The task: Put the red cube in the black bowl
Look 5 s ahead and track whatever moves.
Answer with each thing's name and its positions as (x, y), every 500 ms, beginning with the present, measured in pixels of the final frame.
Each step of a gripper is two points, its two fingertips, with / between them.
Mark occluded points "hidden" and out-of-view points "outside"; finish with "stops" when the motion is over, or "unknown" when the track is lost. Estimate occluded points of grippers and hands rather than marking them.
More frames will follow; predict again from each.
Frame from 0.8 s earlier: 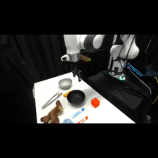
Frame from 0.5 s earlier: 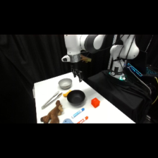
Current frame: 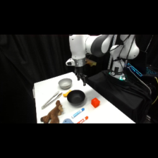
red cube: (95, 103) (95, 103) (95, 103) (95, 103) (95, 103) (95, 103) (95, 103) (95, 103) (95, 102) (95, 99) (92, 94)
gripper: (79, 80)/(84, 85) (86, 85)/(93, 91) (91, 90)/(98, 96) (94, 94)/(102, 101) (94, 96)/(101, 103) (94, 97)/(100, 104) (94, 99)/(100, 106) (94, 101)/(98, 106) (94, 101)/(98, 105) (95, 98)/(98, 102) (91, 93)/(94, 97)

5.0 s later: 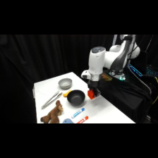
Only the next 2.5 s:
red cube: (92, 94) (85, 91) (80, 91) (76, 93) (75, 96) (76, 98)
gripper: (91, 93)/(94, 97) (84, 90)/(87, 93) (80, 88)/(82, 92) (76, 91)/(77, 95) (75, 94)/(76, 98) (73, 91)/(74, 98)

